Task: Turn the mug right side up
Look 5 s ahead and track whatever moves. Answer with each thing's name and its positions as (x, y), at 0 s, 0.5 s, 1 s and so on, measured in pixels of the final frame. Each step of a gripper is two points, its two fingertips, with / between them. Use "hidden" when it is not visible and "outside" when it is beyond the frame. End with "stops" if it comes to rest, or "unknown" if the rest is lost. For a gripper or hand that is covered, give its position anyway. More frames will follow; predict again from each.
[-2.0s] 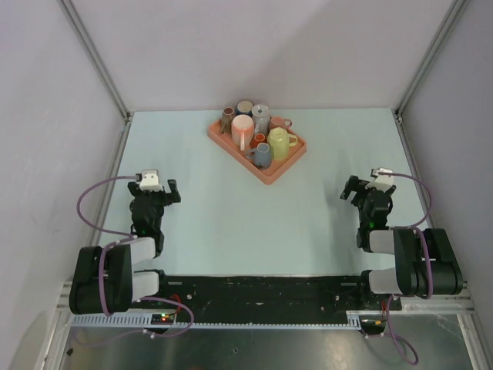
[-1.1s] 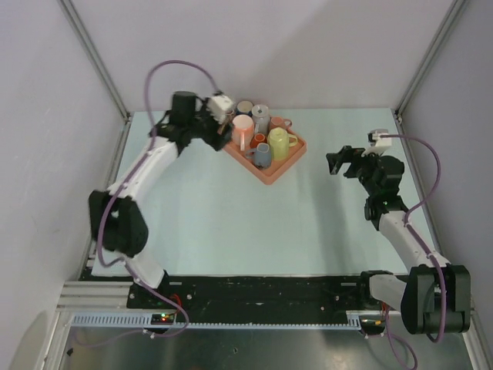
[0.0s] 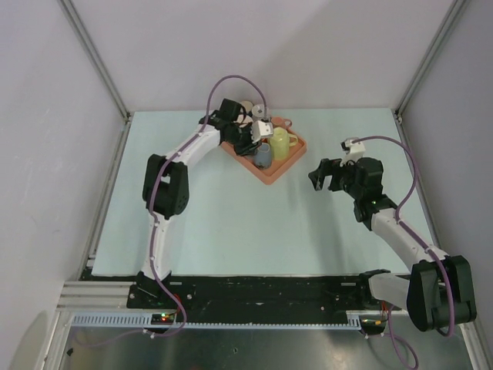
blue-grey mug: (262, 155) (264, 158) (265, 158) (273, 146) (281, 135) (289, 134) (320, 148) (385, 168) (385, 175) (386, 180) (386, 180)
robot's left gripper: (254, 148)/(255, 154) (256, 155)/(256, 159) (256, 156)/(256, 156) (263, 144)/(263, 144) (272, 141)/(272, 141) (277, 141)/(277, 141) (260, 131)/(277, 140) (242, 133)/(260, 146) (243, 143)/(254, 155) (250, 139)/(258, 147) (251, 147)/(257, 152)
robot's right gripper: (310, 174)/(332, 170) (313, 174)/(336, 171) (316, 171)/(340, 167) (295, 160)/(314, 163) (283, 148)/(292, 156) (285, 135)/(287, 137) (315, 143)/(317, 144) (378, 171)/(380, 172) (376, 180)/(378, 181) (369, 179)/(386, 184) (373, 166)/(392, 171)

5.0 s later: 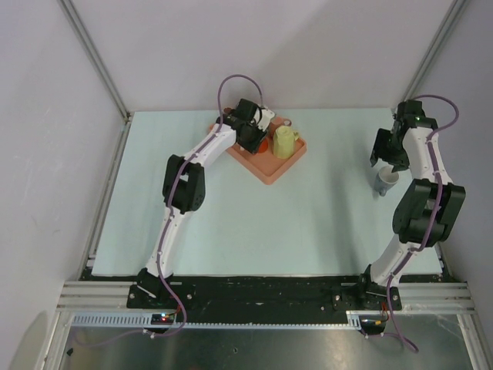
small orange mug: (260, 145) (261, 145) (260, 113) (269, 109) (281, 126) (303, 173) (297, 216) (294, 223) stops
robot's left gripper: (252, 147)/(257, 152) (254, 150)/(254, 150) (252, 122)/(252, 122) (264, 119)/(264, 119) (269, 124)/(271, 125) (223, 126)/(245, 137) (212, 135)/(234, 148) (216, 137)/(236, 150) (231, 135)/(248, 141) (237, 144)/(240, 145) (233, 147)/(236, 148)
robot's right gripper: (374, 165)/(392, 171) (368, 154)/(392, 160) (283, 135)/(303, 137) (272, 100)/(279, 106) (267, 107)/(267, 108) (292, 161)/(295, 161) (286, 227)/(288, 226) (278, 232)/(293, 227) (272, 214)/(297, 207) (277, 210)/(302, 203) (279, 204)/(304, 197)

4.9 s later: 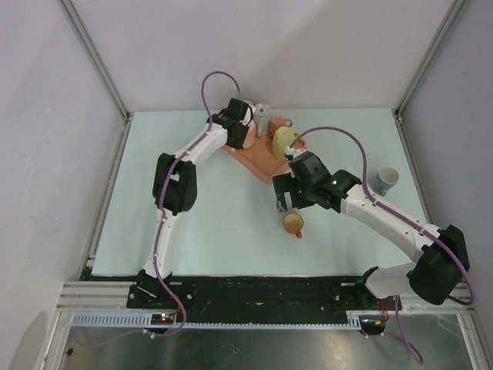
large pale pink mug: (244, 133) (247, 124) (258, 116) (265, 107) (274, 112) (285, 120) (247, 168) (219, 222) (218, 227) stops
robot's left gripper: (235, 146)/(237, 146) (241, 130)/(243, 131) (258, 135)/(260, 135) (257, 127)/(259, 127) (266, 133)/(268, 133) (266, 135)/(279, 139) (177, 115)/(203, 126) (128, 122)/(156, 128) (133, 124)/(161, 129) (135, 124)/(162, 129) (138, 126)/(165, 132)
robot's right gripper: (279, 206)/(304, 199) (273, 168)/(294, 168) (271, 114)/(279, 120) (284, 116)/(292, 126) (281, 113)/(284, 125) (276, 114)/(277, 114) (231, 173)/(233, 172) (215, 242)/(216, 239) (216, 245)/(218, 235) (208, 210)/(220, 184) (286, 117)/(310, 121)

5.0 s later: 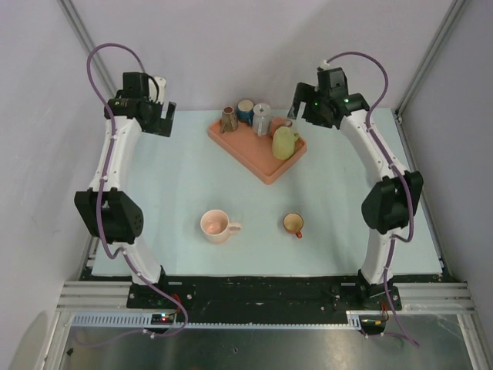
yellow mug: (284, 143) (284, 143) (284, 143) (280, 143) (277, 145) (276, 146) (273, 149) (267, 151) (255, 150) (248, 160) (250, 157)
robot's left gripper: (139, 127)/(166, 132) (141, 129)/(167, 135) (140, 128)/(167, 135) (140, 128)/(167, 135) (140, 128)/(167, 135) (140, 128)/(167, 134) (141, 128)/(168, 134) (156, 128)/(181, 134) (183, 123)/(201, 134) (217, 114)/(218, 132) (234, 131)/(231, 153)
robot's right gripper: (289, 116)/(312, 122) (295, 121)/(306, 135) (290, 124)/(295, 136) (287, 129)/(288, 136) (279, 125)/(280, 135) (277, 131)/(277, 131) (270, 132)/(270, 132) (260, 134)/(260, 134) (240, 147)/(240, 147) (236, 168)/(236, 168) (239, 164)/(239, 164)

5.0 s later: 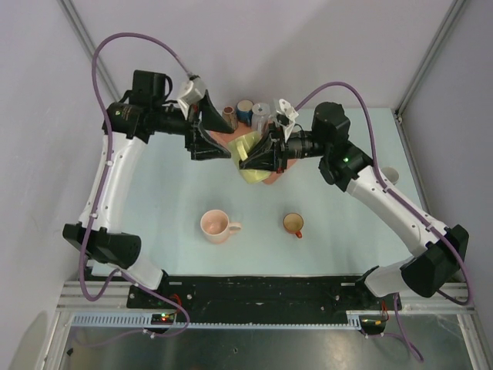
yellow mug: (250, 157) (247, 160) (242, 158) (222, 155) (187, 152) (150, 151) stops
salmon patterned mug: hidden hidden hidden (273, 129) (273, 129) (273, 129) (274, 129) (274, 129) (266, 133) (259, 125) (252, 69)
robot's left gripper: (234, 132)/(231, 154) (237, 157)/(236, 162) (233, 166)/(233, 166) (221, 160)/(221, 160) (174, 150)/(174, 150) (155, 152)/(156, 152) (146, 144)/(166, 151) (145, 132)/(166, 141) (154, 130)/(175, 141) (163, 122)/(185, 131) (192, 84)/(210, 99)
robot's right gripper: (239, 164)/(239, 164) (240, 168)/(240, 168) (238, 165)/(239, 155) (233, 166)/(243, 147) (251, 140)/(273, 131) (282, 121)/(301, 117) (283, 136)/(294, 122) (284, 136)/(288, 128) (275, 140)/(275, 138) (273, 144)/(274, 142) (254, 83)/(256, 81)

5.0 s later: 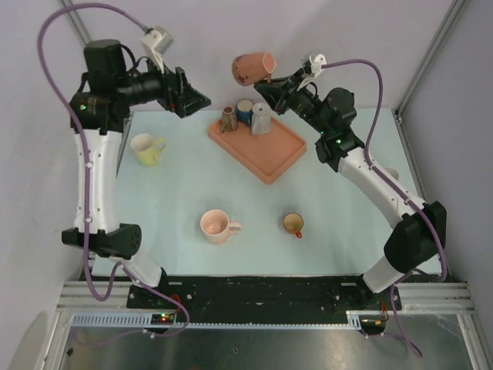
salmon patterned mug: (253, 69) (228, 76) (216, 75) (197, 80) (156, 166) (142, 201) (139, 207) stops
tall light grey mug: (260, 119) (260, 119) (260, 119) hidden (260, 119) (260, 119) (260, 119) hidden (262, 120) (261, 121) (269, 130)
robot's left gripper: (192, 86)/(210, 100) (201, 77)/(212, 91) (215, 81)/(215, 82) (207, 81)/(207, 82) (163, 176)/(164, 176) (148, 213)/(149, 213) (139, 206)/(156, 211) (133, 195)/(154, 200) (132, 192)/(153, 197) (129, 187)/(151, 192) (140, 158)/(163, 166)
robot's right gripper: (256, 84)/(258, 82) (223, 95)/(224, 93) (206, 92)/(207, 90) (202, 124)/(211, 110) (226, 141)/(247, 130) (249, 143)/(275, 137) (251, 124)/(277, 121) (253, 122)/(276, 121) (256, 106)/(275, 110) (267, 109)/(267, 109) (271, 119)/(271, 119)

